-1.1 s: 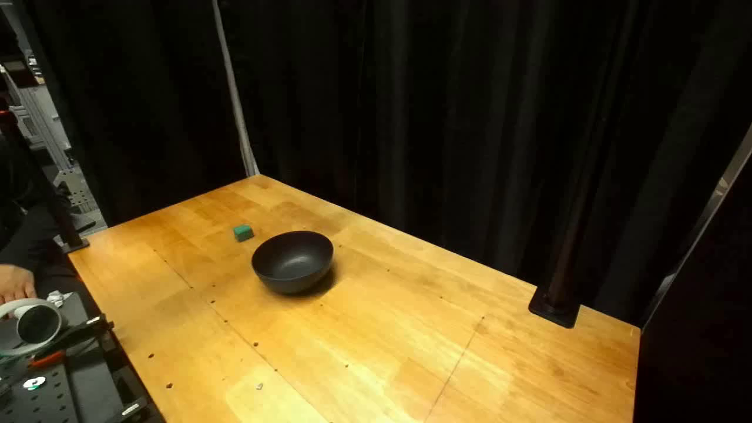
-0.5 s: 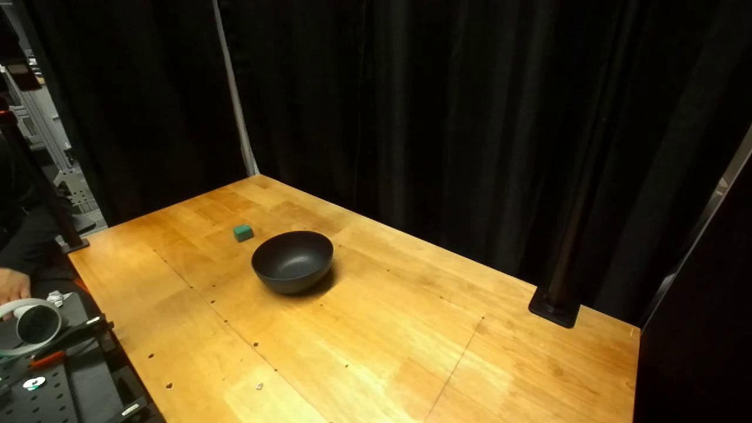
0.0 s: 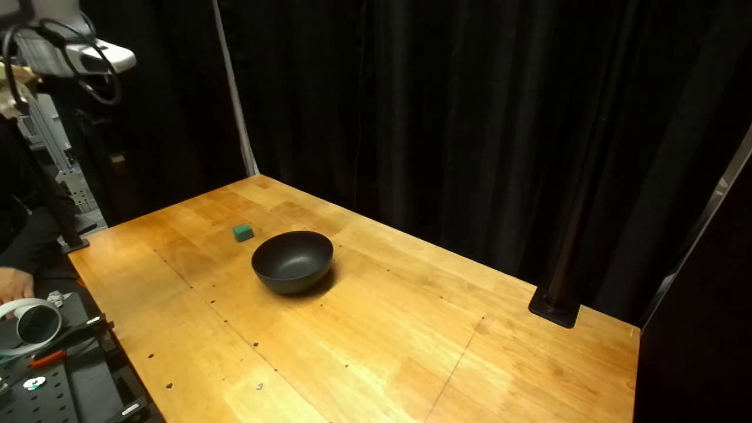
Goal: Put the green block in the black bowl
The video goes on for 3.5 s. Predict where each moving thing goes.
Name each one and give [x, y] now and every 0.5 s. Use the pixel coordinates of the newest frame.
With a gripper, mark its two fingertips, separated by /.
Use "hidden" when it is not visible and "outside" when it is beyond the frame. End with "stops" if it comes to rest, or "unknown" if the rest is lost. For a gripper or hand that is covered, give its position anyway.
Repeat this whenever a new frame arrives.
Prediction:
green block: [243, 233] [243, 233] [243, 233] [243, 233] [241, 231] [238, 224] [259, 206] [285, 244]
gripper: [124, 171]/[107, 155] [171, 215]/[149, 201] [215, 224]/[194, 213] [244, 228]/[225, 219] [248, 238]/[237, 233] [235, 227]/[227, 223] [261, 207]/[255, 207] [284, 230]/[280, 229]

